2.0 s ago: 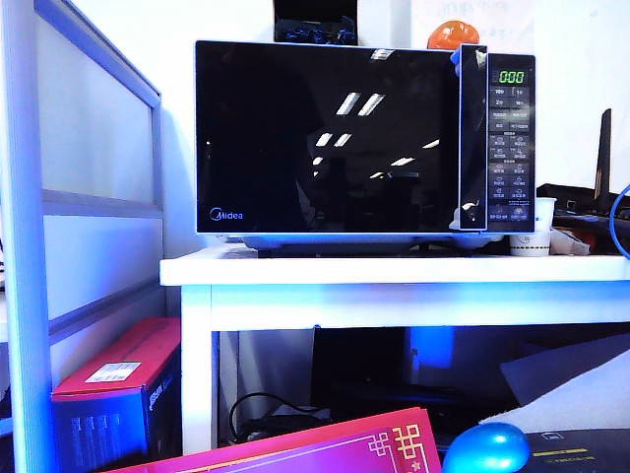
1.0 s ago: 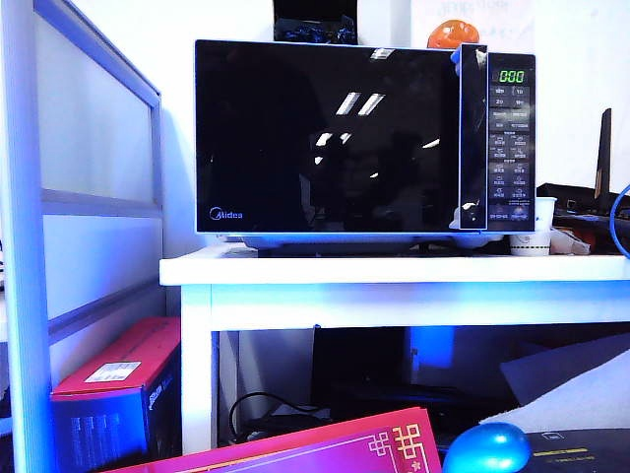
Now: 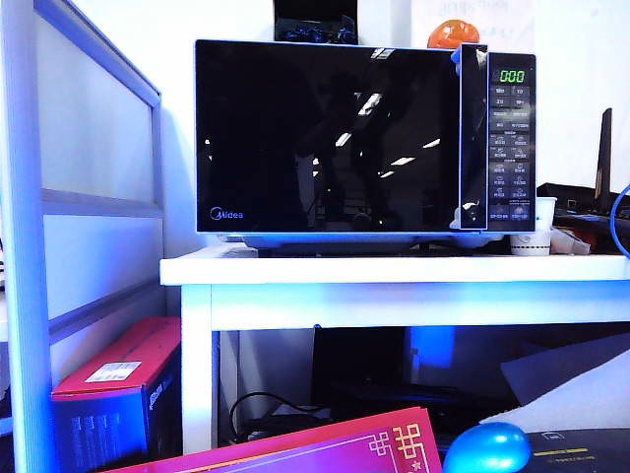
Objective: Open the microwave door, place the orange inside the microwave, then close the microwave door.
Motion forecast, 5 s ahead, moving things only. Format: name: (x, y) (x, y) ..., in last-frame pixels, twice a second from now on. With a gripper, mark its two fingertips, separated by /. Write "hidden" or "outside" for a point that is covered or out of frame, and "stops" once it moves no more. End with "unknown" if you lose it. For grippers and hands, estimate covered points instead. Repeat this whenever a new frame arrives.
robot's right gripper: outside outside (452, 17)/(509, 30) (446, 73)/(503, 80) (448, 94)/(495, 99) (451, 92)/(485, 96) (453, 54)/(487, 59) (447, 91)/(490, 96) (455, 97)/(479, 100) (454, 96)/(479, 98) (434, 50)/(488, 60)

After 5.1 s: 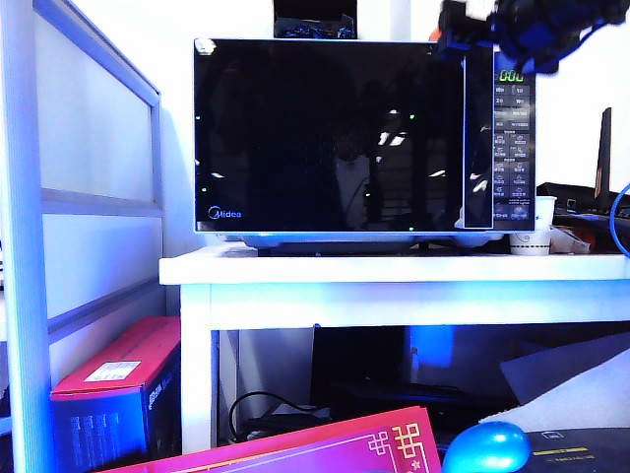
robot's right gripper: (432, 56)/(486, 66) outside/(483, 16) outside (515, 56)/(519, 56) (503, 70)/(524, 67) (480, 66)/(499, 64) outside (493, 63)/(513, 60) (475, 3)/(494, 3) (444, 2)/(493, 9) (446, 60)/(491, 63)

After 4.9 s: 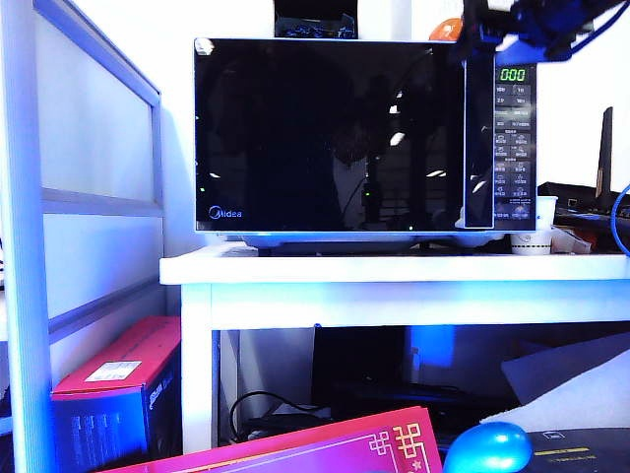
robot's right gripper: (446, 57)/(491, 61) (430, 55)/(470, 63) (435, 11)/(473, 35) outside (441, 12)/(484, 24) outside (453, 6)/(500, 21) (459, 19)/(508, 30) (439, 47)/(483, 59) (437, 8)/(474, 31) outside

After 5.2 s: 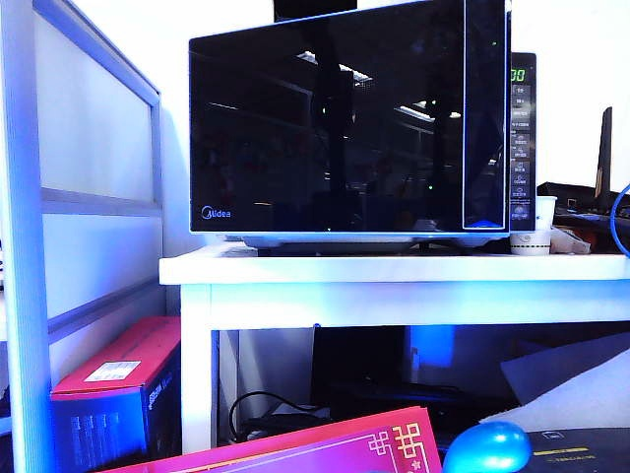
black microwave door: (355, 122) (352, 122) (336, 120) (310, 118) (280, 120) (268, 120) stops
robot's left gripper: outside outside outside outside (300, 12)/(300, 12) stops
robot's right gripper: outside (490, 21)/(514, 21) outside outside outside outside outside (425, 16)/(474, 17) (422, 21)/(470, 18) (425, 29)/(472, 25) (430, 38)/(468, 34)

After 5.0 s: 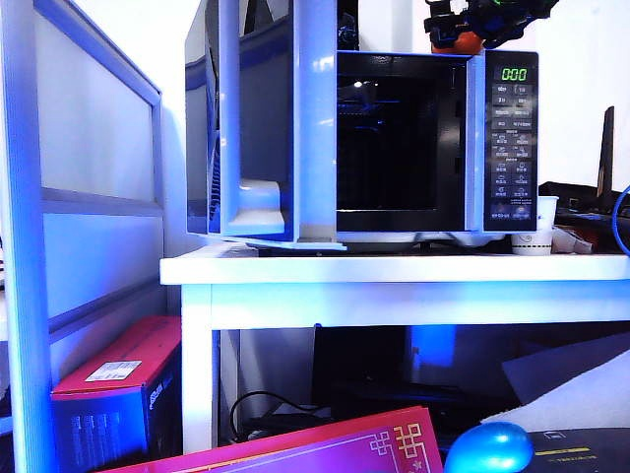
black microwave door: (264, 120) (264, 120) (260, 120) (258, 120) (256, 120) (257, 120) (257, 120) (254, 120) (243, 119) (249, 121) (235, 121)
orange: (457, 40) (458, 39) (465, 0) hidden (437, 17) (404, 116) (371, 177) (364, 176) (348, 174) (333, 166) (329, 167)
robot's right gripper: (430, 38)/(468, 34) (430, 37)/(468, 33) outside outside outside/(434, 1) (373, 120)/(405, 117) (342, 170)/(375, 163) (339, 165)/(373, 157) (324, 162)/(357, 156) (297, 161)/(329, 158) (299, 154)/(331, 147)

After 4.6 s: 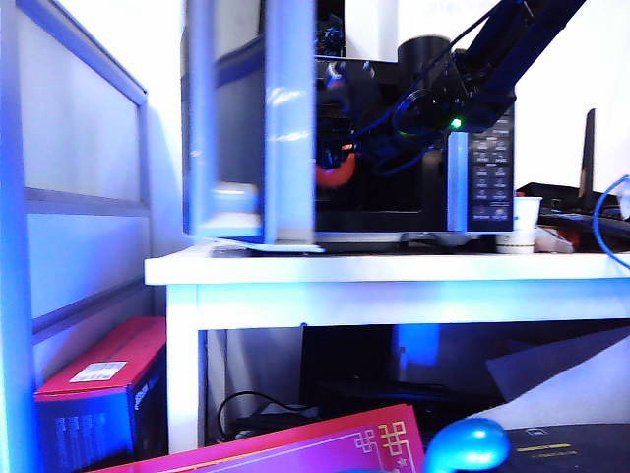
black microwave door: (250, 121) (231, 121) (229, 121) (231, 121) (231, 121) (225, 121) (222, 121) (221, 121) stops
orange: (330, 164) (329, 168) (335, 171) (338, 175) (334, 181) (333, 186) (333, 188) (333, 188) (332, 188) (323, 188) (318, 188)
robot's right gripper: (301, 151)/(333, 147) (302, 159)/(333, 151) (322, 160)/(354, 152) (314, 164)/(346, 156) (310, 172)/(340, 163) (308, 183)/(338, 174) (307, 180)/(338, 173) (301, 181)/(340, 173) (303, 174)/(341, 169) (307, 175)/(344, 170) (316, 209)/(349, 199)

